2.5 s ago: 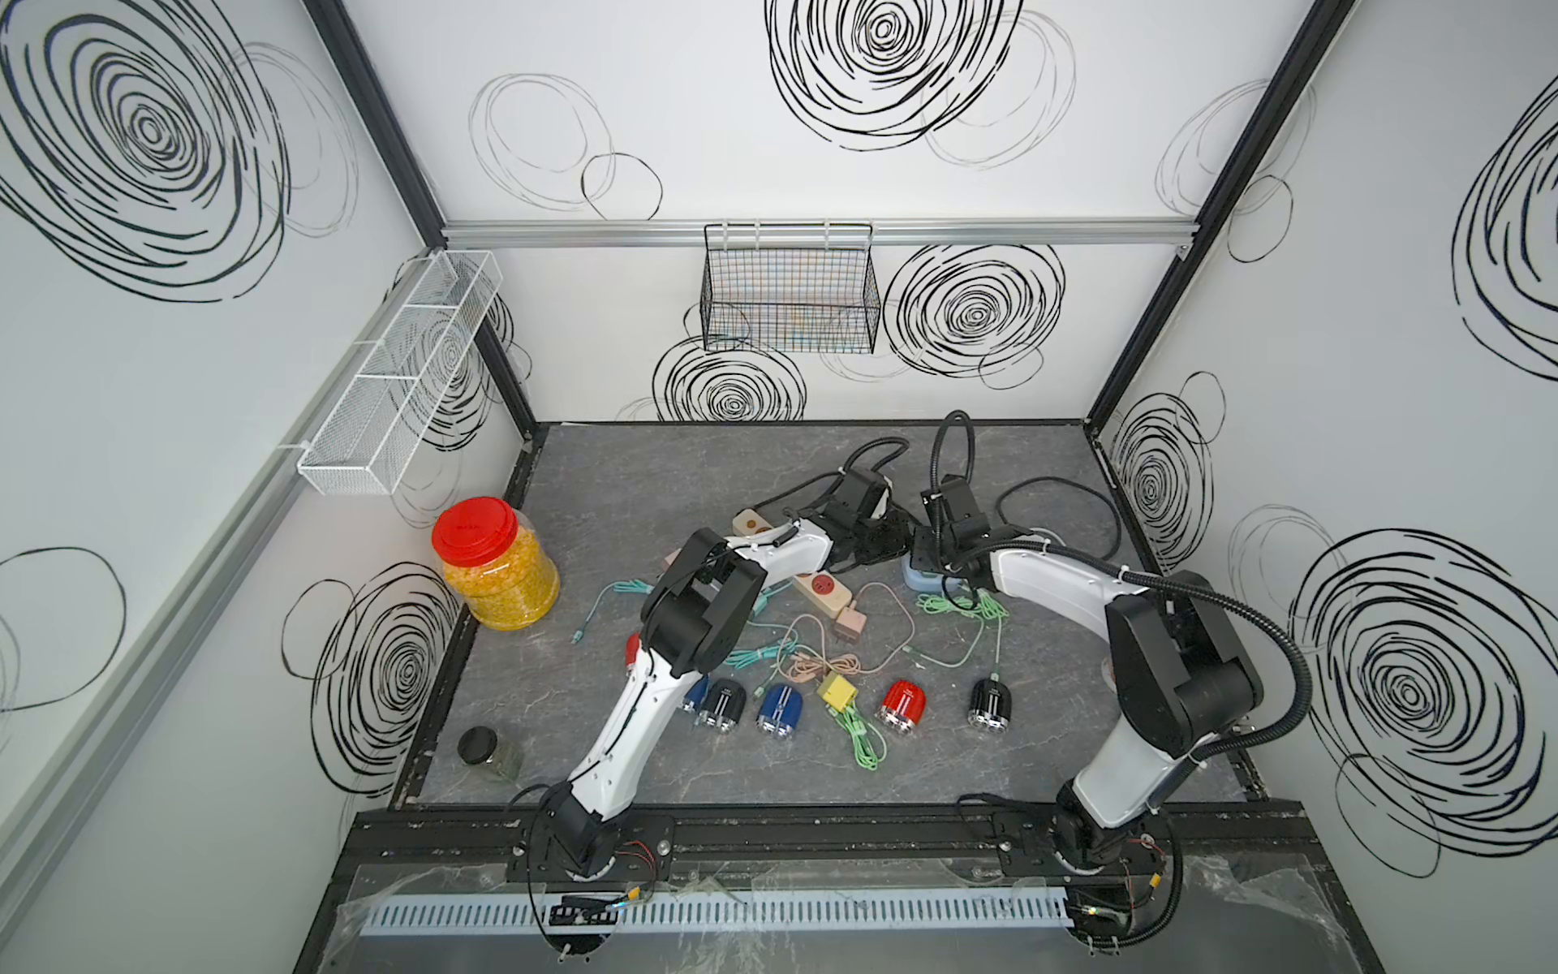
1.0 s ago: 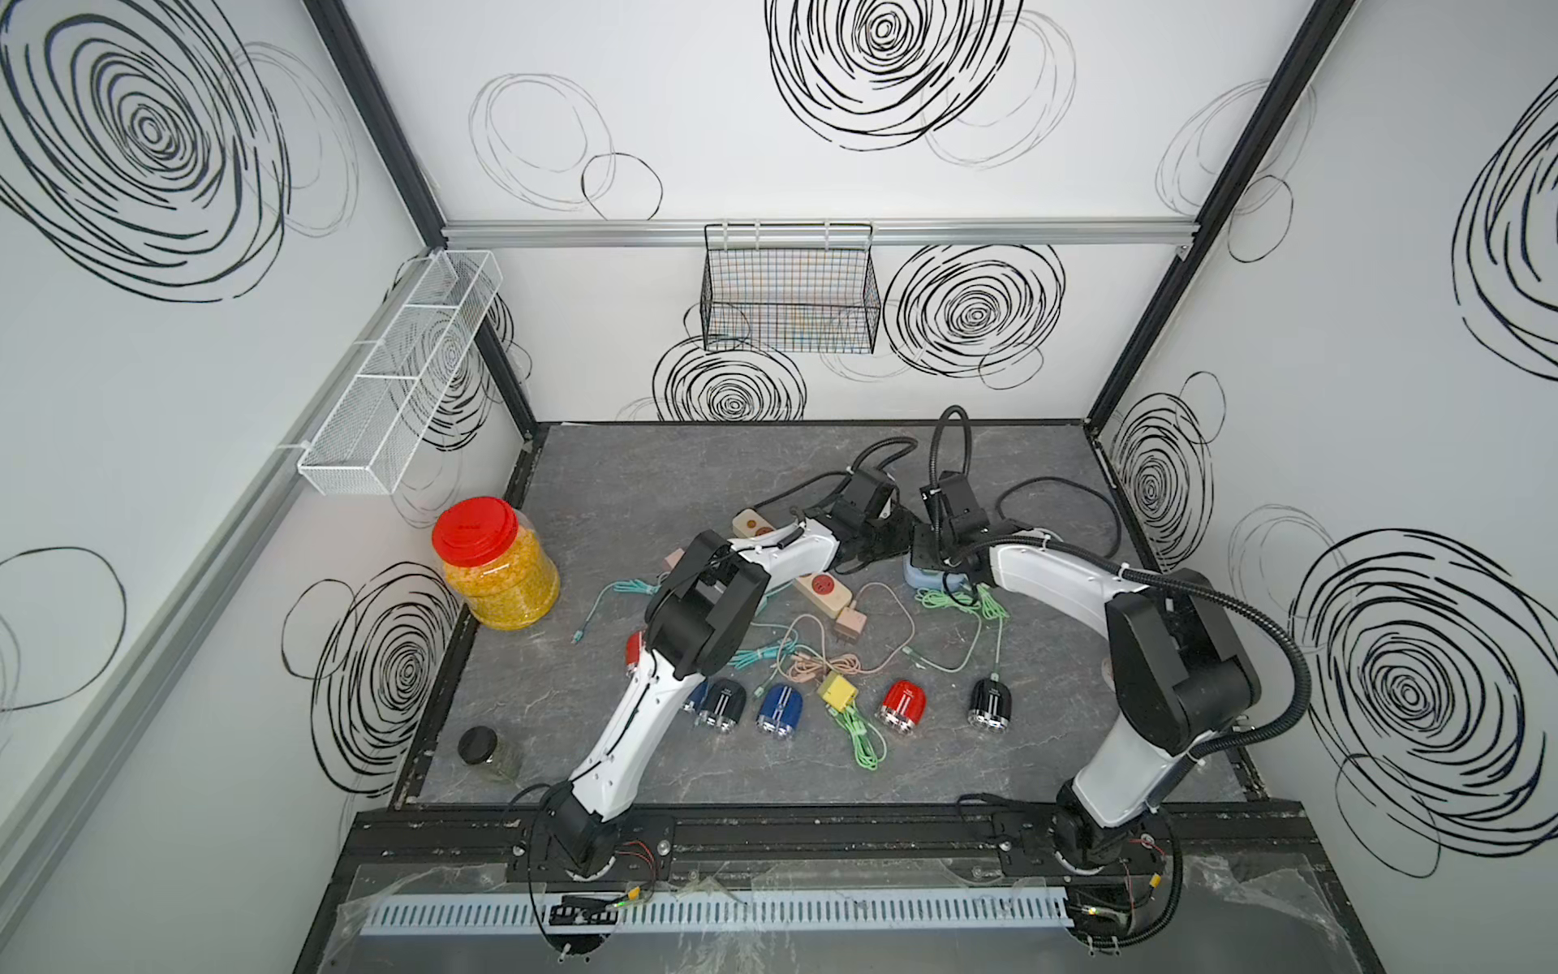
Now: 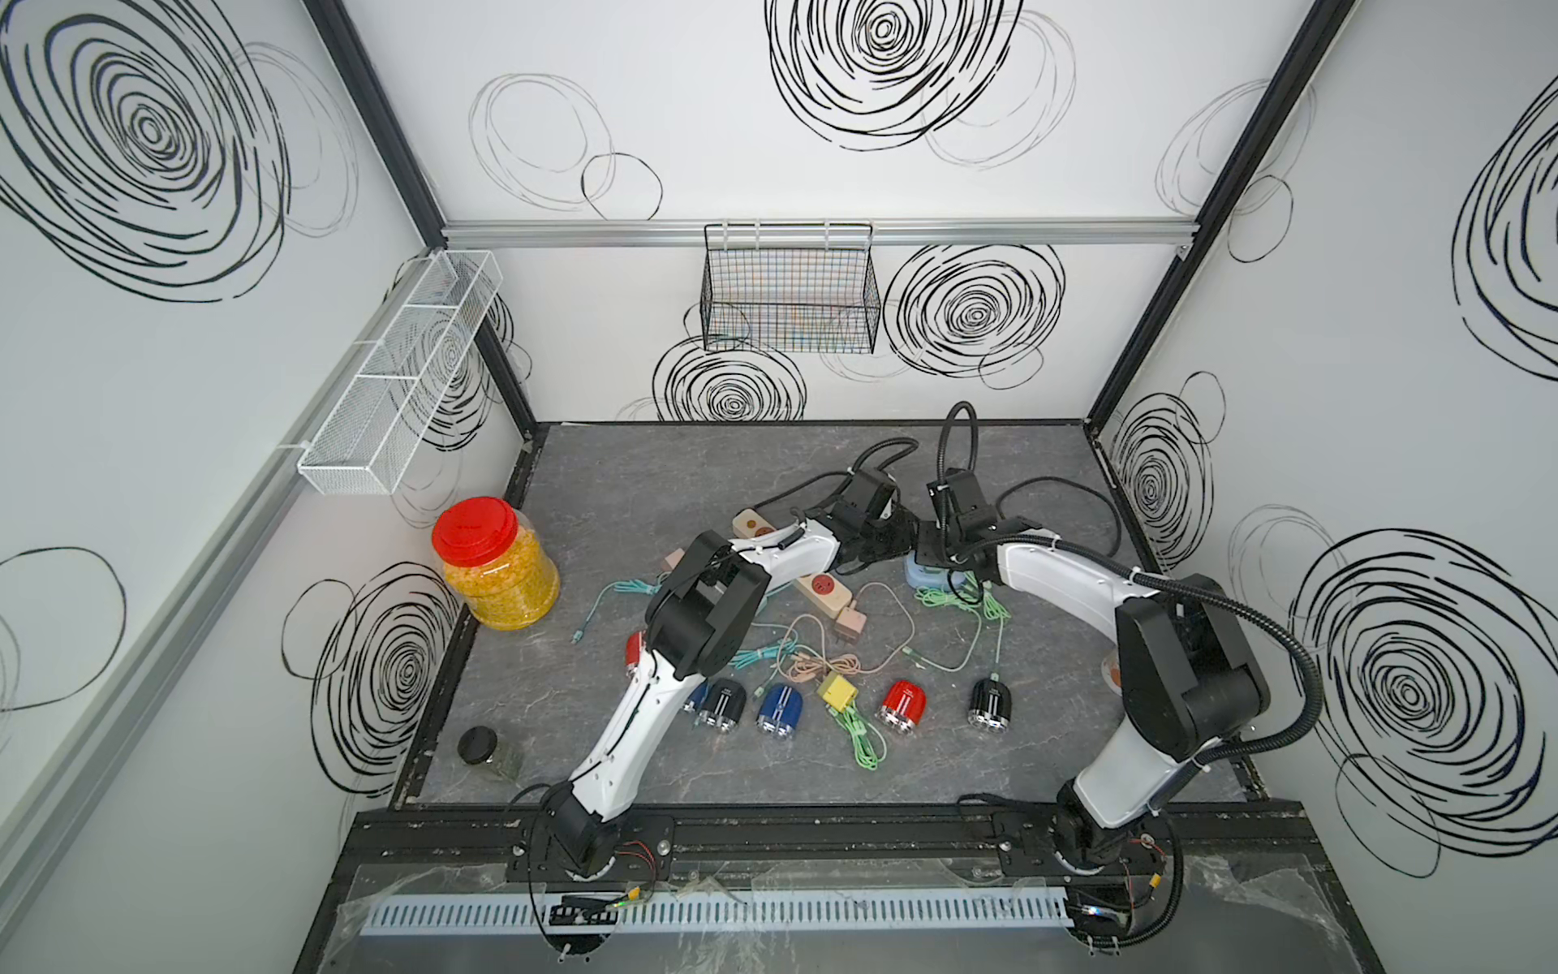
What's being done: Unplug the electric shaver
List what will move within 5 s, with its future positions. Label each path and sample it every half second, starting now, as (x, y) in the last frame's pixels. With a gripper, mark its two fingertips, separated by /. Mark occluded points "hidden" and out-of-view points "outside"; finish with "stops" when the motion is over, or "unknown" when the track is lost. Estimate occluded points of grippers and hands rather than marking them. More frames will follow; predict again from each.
bundled green cable: (949, 599) (947, 587) (939, 620) (938, 638) (938, 641) (939, 642) (942, 640) (942, 640) hidden hidden (942, 640)
left gripper: (925, 528)/(913, 555) (925, 528)/(913, 555) (910, 526)/(903, 548) (906, 524)/(901, 546) (907, 522)/(902, 545) (909, 520)/(904, 544) (912, 519)/(906, 542) (930, 545)/(920, 565) (966, 611)/(952, 628) (1013, 706)/(992, 714) (1033, 724)/(1011, 737)
right gripper: (920, 536)/(920, 560) (920, 528)/(920, 553) (926, 581)/(927, 605) (919, 603)/(925, 626) (917, 605)/(924, 627) (916, 603)/(923, 625) (931, 595)/(938, 617) (977, 593)/(982, 616) (1029, 601)/(1032, 623) (1058, 616)/(1061, 635) (1068, 627)/(1070, 646)

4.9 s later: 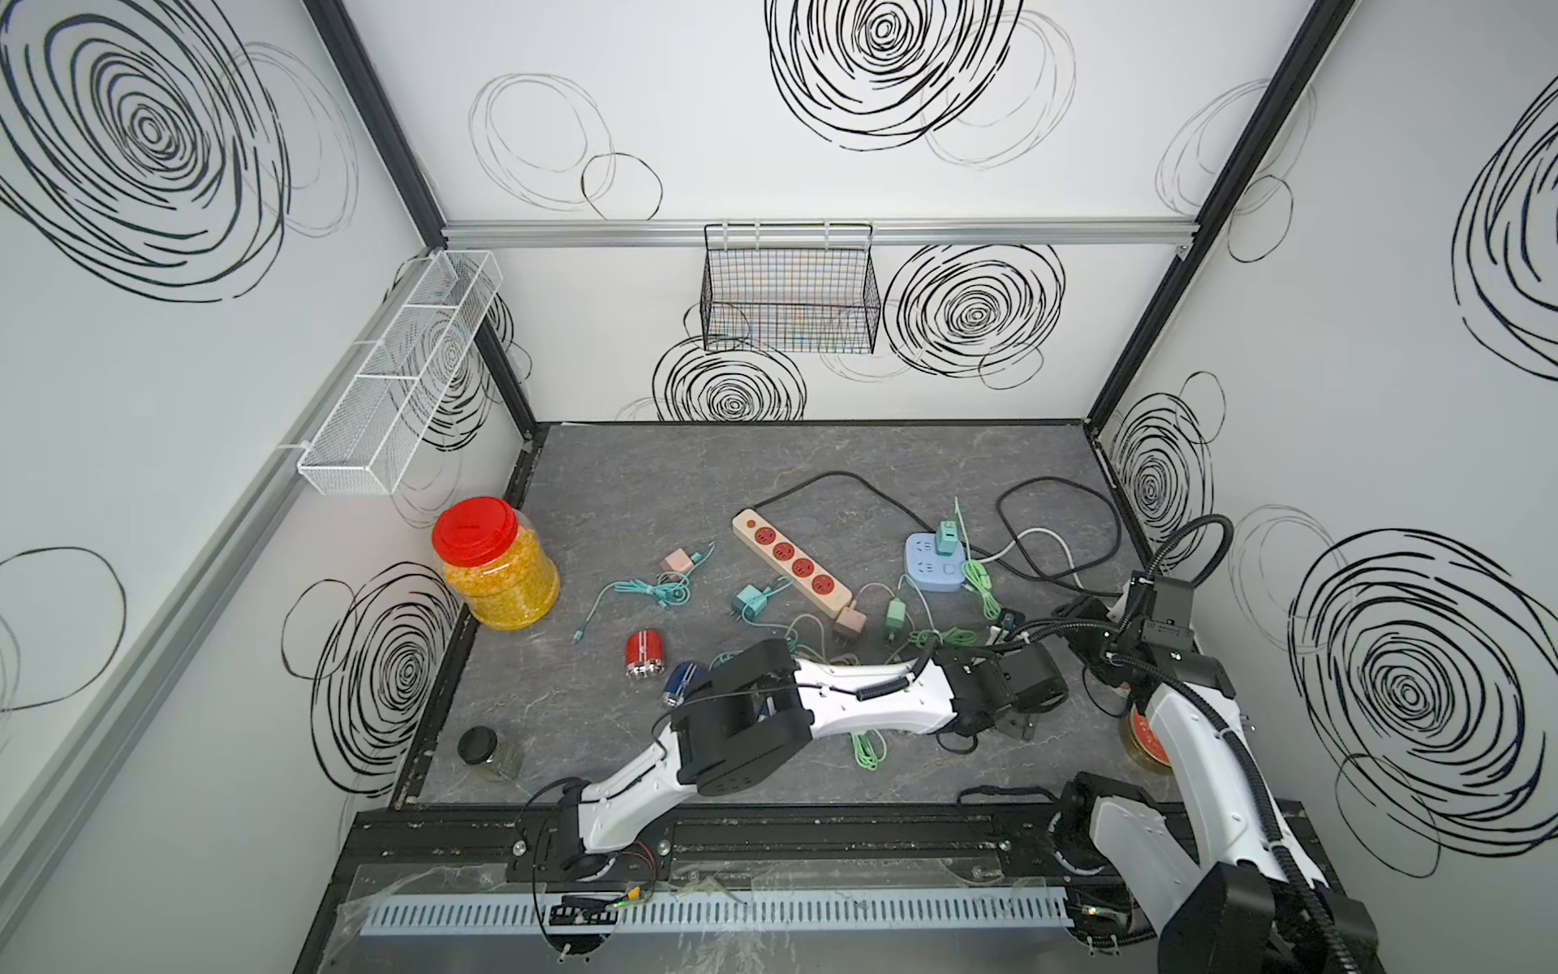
left gripper: (1035, 723)/(1013, 735) (1025, 730)/(1001, 748) (1020, 733)/(996, 752) (1017, 731)/(993, 752) (1004, 725)/(982, 748) (991, 718)/(971, 745) (993, 718)/(973, 745) (990, 718)/(970, 745) (993, 722)/(974, 747) (999, 726)/(981, 749) (1006, 731)/(988, 752)
right gripper: (1069, 628)/(1071, 648) (1061, 616)/(1066, 636) (1056, 616)/(1064, 636) (1049, 620)/(1056, 640) (1021, 636)/(1028, 656) (993, 653)/(1001, 672) (989, 651)/(997, 670) (985, 650)/(992, 670) (990, 648)/(997, 667) (1000, 645)/(1007, 664) (1009, 641)/(1017, 661)

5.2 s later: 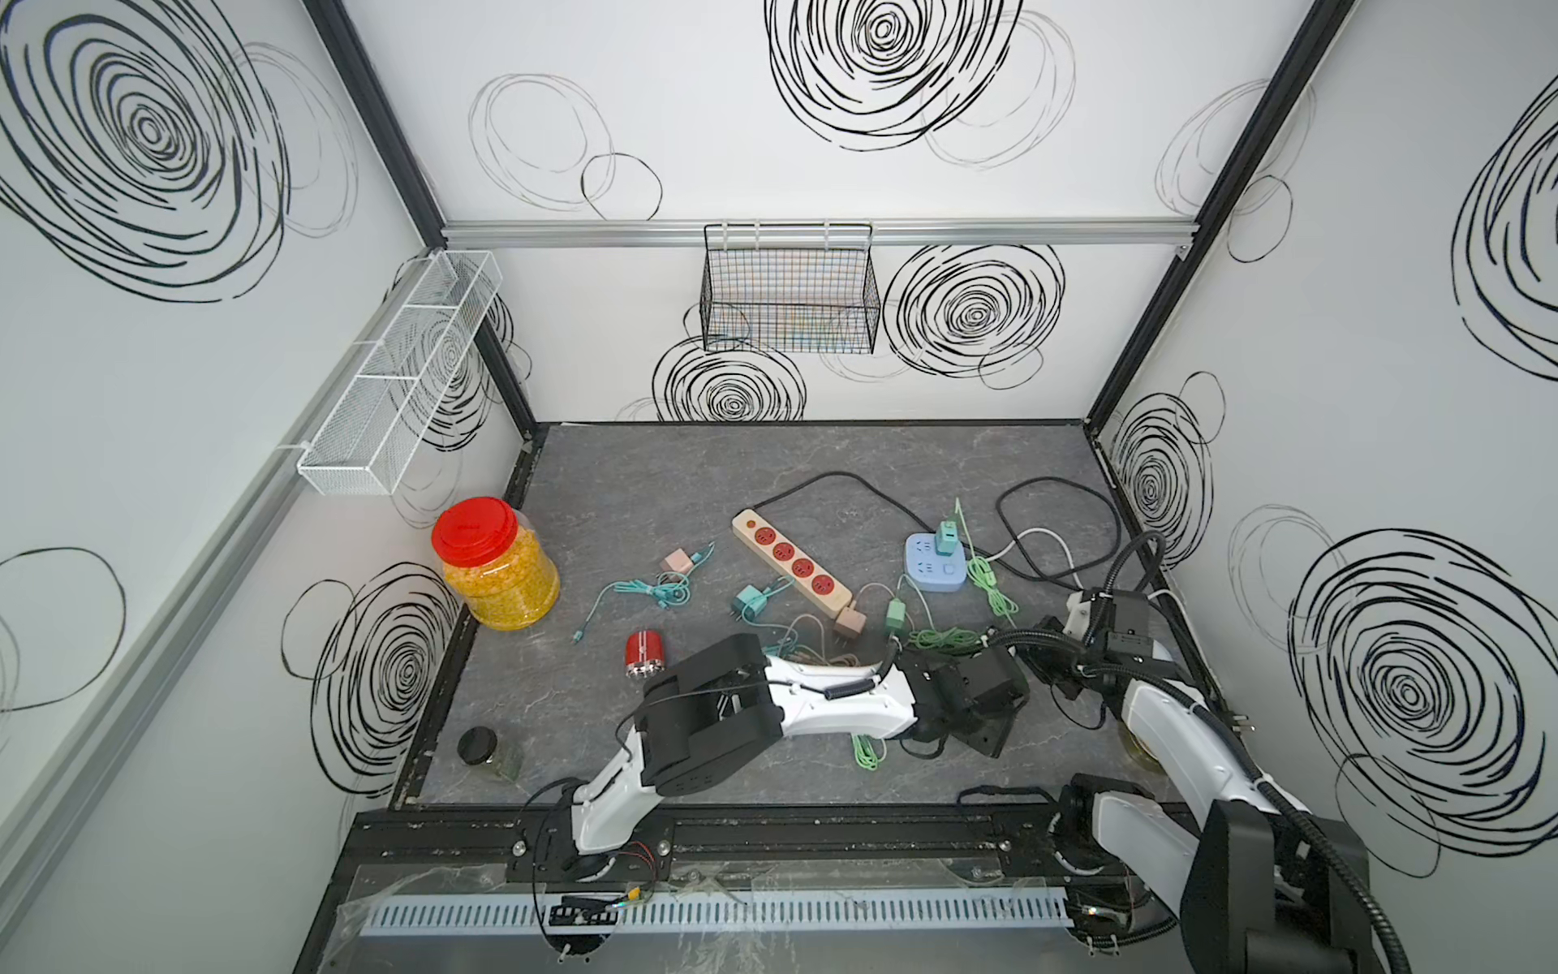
left gripper: (1008, 733)/(991, 752) (1001, 736)/(981, 755) (996, 738)/(974, 757) (996, 736)/(975, 756) (998, 731)/(980, 749) (961, 680)/(944, 693) (905, 601)/(888, 613) (904, 560)/(890, 576) (913, 536)/(904, 556) stops
right gripper: (1013, 640)/(1020, 660) (1007, 644)/(1015, 664) (1003, 648)/(1010, 667) (1003, 643)/(1010, 662) (1003, 625)/(1010, 644) (1007, 611)/(1014, 633) (994, 583)/(1000, 607) (974, 553)/(973, 580) (955, 528)/(949, 556) (943, 519)/(939, 544) (939, 522)/(936, 546)

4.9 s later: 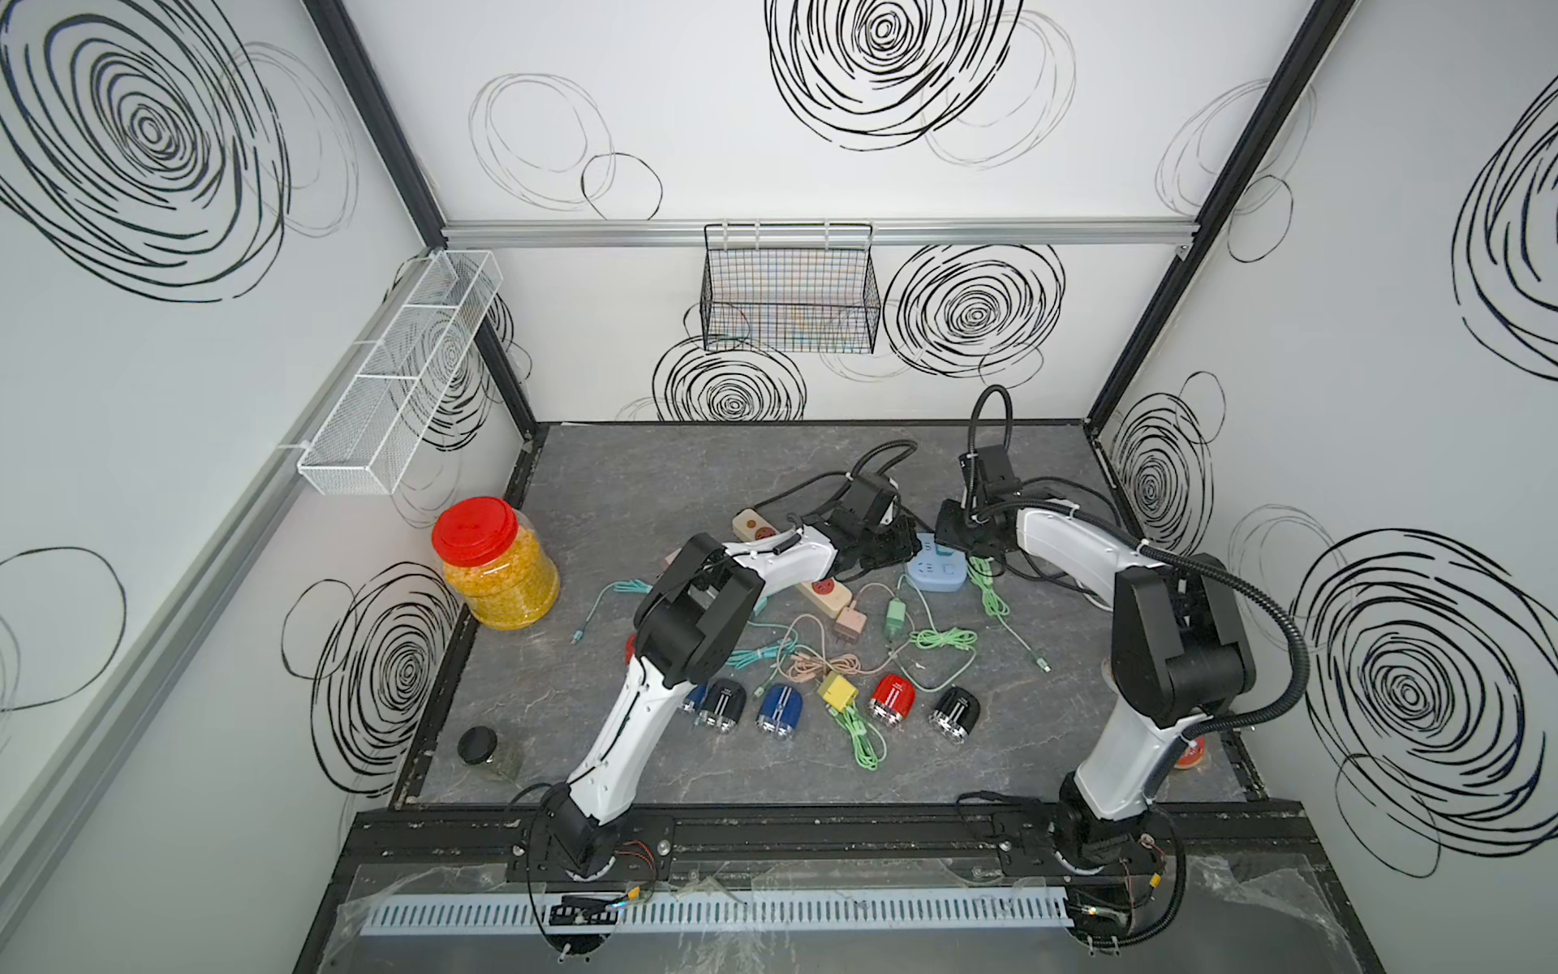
bundled green cable: (986, 587) (985, 586) (983, 584) (983, 584) (983, 584) (983, 584) (983, 584) (977, 571) (972, 568) (987, 590) (1039, 626)
right gripper: (940, 521)/(937, 545) (936, 524)/(933, 547) (932, 526)/(930, 548) (930, 526)/(929, 549) (928, 526)/(928, 550) (930, 526)/(930, 550) (930, 526)/(930, 550) (921, 512)/(921, 537) (918, 509)/(918, 533) (977, 543)/(975, 567) (1014, 590)/(1015, 614)

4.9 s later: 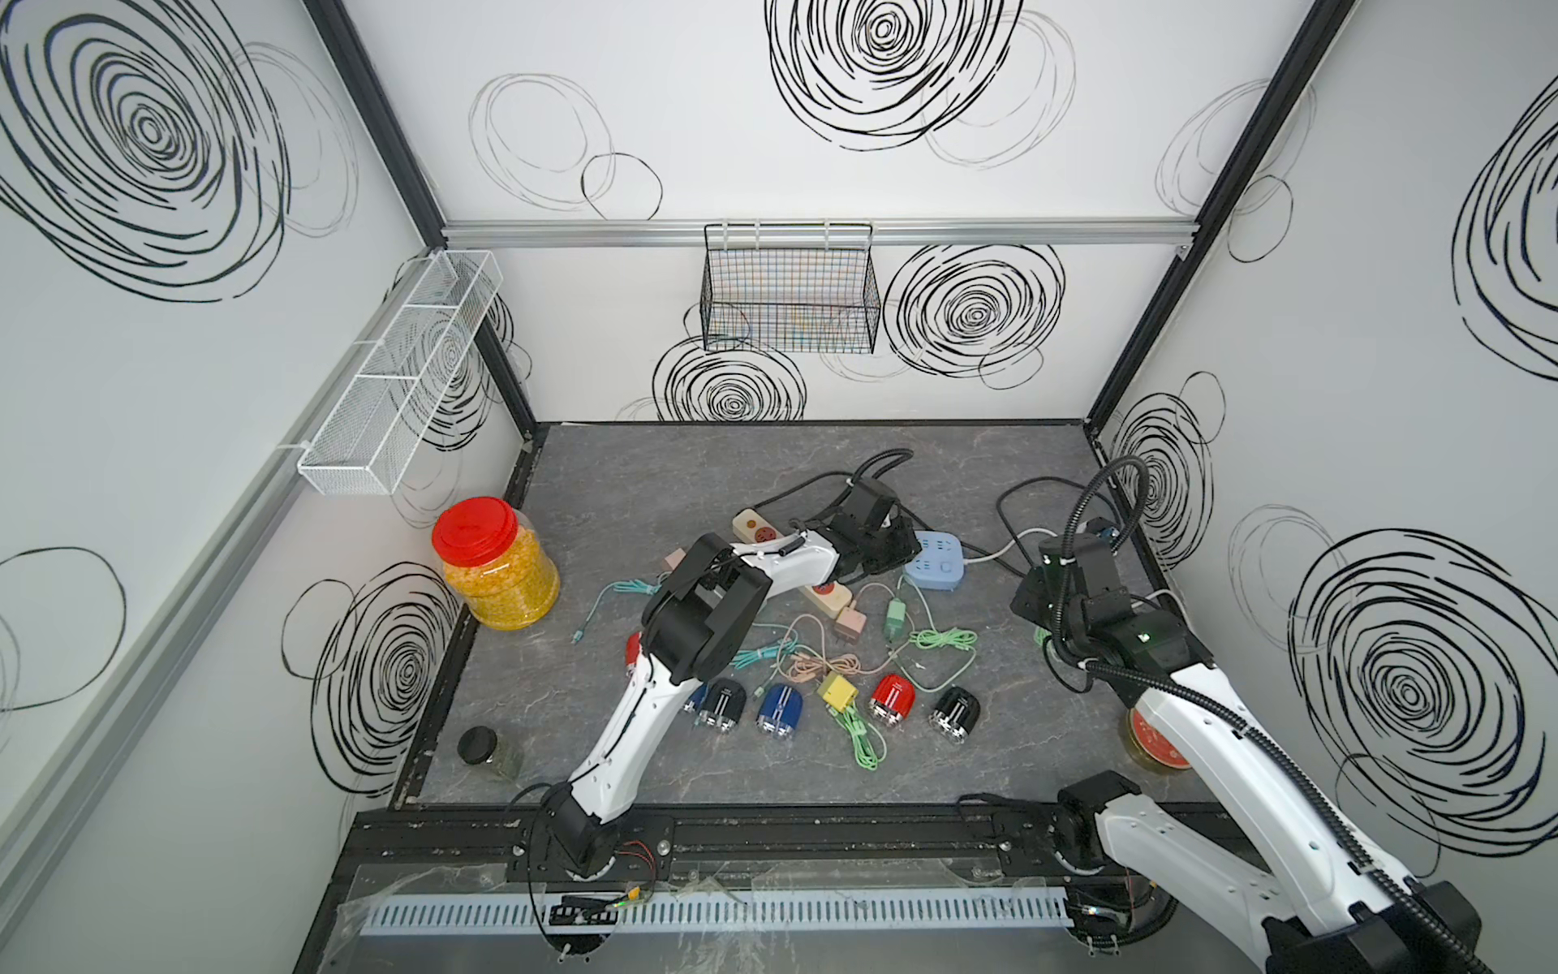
bundled green cable: (1044, 631) (1003, 597) (996, 599) (997, 602) stops
left gripper: (923, 545)/(910, 562) (923, 545)/(910, 562) (923, 545)/(910, 562) (924, 544)/(912, 561) (925, 543)/(913, 560) (927, 541)/(915, 558) (929, 535)/(919, 554) (928, 485)/(932, 518) (883, 478)/(886, 519) (749, 509)/(759, 550) (691, 522)/(705, 563)
right gripper: (1018, 587)/(1018, 611) (988, 611)/(996, 631) (981, 618)/(988, 636) (967, 612)/(977, 631) (953, 606)/(965, 627) (955, 612)/(969, 632) (968, 614)/(983, 635) (977, 571)/(984, 597) (990, 537)/(989, 563) (1019, 533)/(1012, 563) (1019, 531)/(1008, 563)

